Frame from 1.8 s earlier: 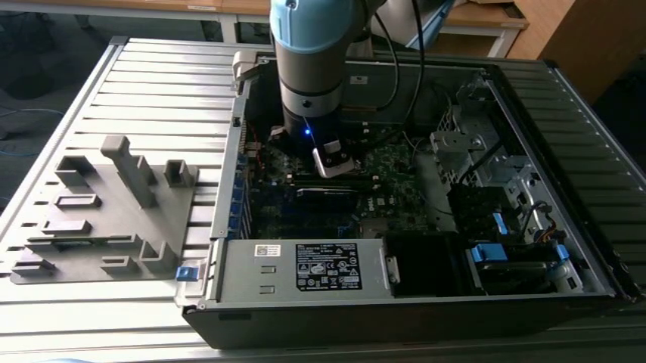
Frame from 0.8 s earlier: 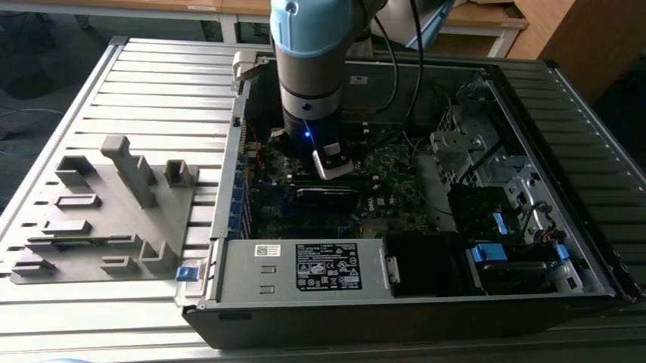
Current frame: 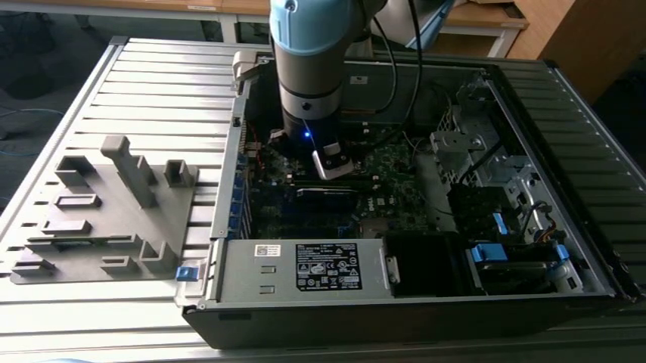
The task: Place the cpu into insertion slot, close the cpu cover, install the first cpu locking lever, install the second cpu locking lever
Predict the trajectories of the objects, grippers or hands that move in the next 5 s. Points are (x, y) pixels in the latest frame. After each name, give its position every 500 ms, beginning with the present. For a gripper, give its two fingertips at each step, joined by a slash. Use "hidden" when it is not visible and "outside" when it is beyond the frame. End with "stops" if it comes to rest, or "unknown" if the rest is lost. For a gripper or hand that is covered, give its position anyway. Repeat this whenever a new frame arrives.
gripper: (316, 167)/(316, 167) (316, 168)/(315, 168) (316, 164)/(316, 164) (316, 160)/(316, 160) (317, 158)/(316, 158) (319, 159)/(319, 159) (323, 159)/(323, 159) (328, 159)/(328, 159) (333, 157)/(332, 157) (336, 153)/(336, 153) (338, 148)/(338, 148)

